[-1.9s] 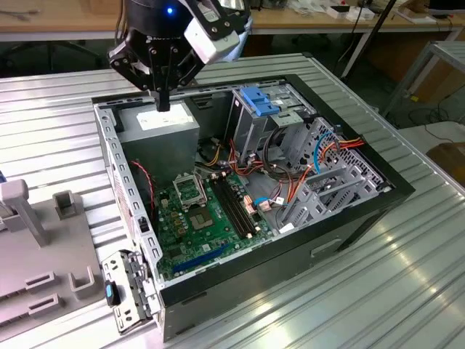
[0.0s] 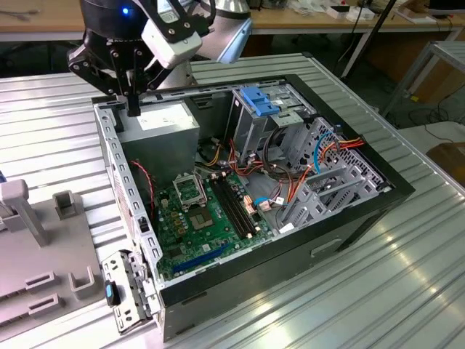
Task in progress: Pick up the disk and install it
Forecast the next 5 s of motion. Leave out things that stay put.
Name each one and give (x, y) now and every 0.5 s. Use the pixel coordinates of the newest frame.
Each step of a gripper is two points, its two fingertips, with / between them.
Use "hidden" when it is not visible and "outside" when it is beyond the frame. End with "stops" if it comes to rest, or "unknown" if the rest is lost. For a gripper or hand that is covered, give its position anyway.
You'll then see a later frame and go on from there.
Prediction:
gripper: (130, 114)/(130, 114) (121, 116)/(120, 116) (108, 118)/(108, 118) (97, 120)/(96, 120) (87, 121)/(86, 121) (77, 123)/(76, 123) (66, 125)/(66, 125) (57, 126)/(57, 126) (44, 129)/(44, 129) (34, 130)/(33, 131) (22, 132)/(22, 132)

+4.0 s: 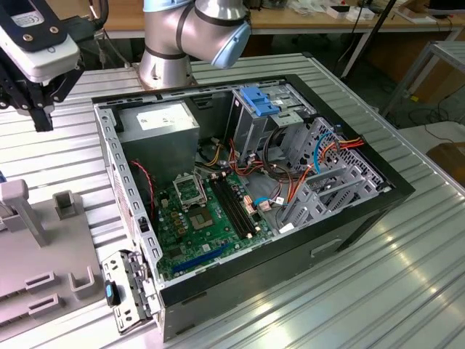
gripper: (44, 129)/(44, 129) (34, 130)/(33, 131) (22, 132)/(22, 132) (10, 135)/(9, 135) outside outside outside outside outside outside outside

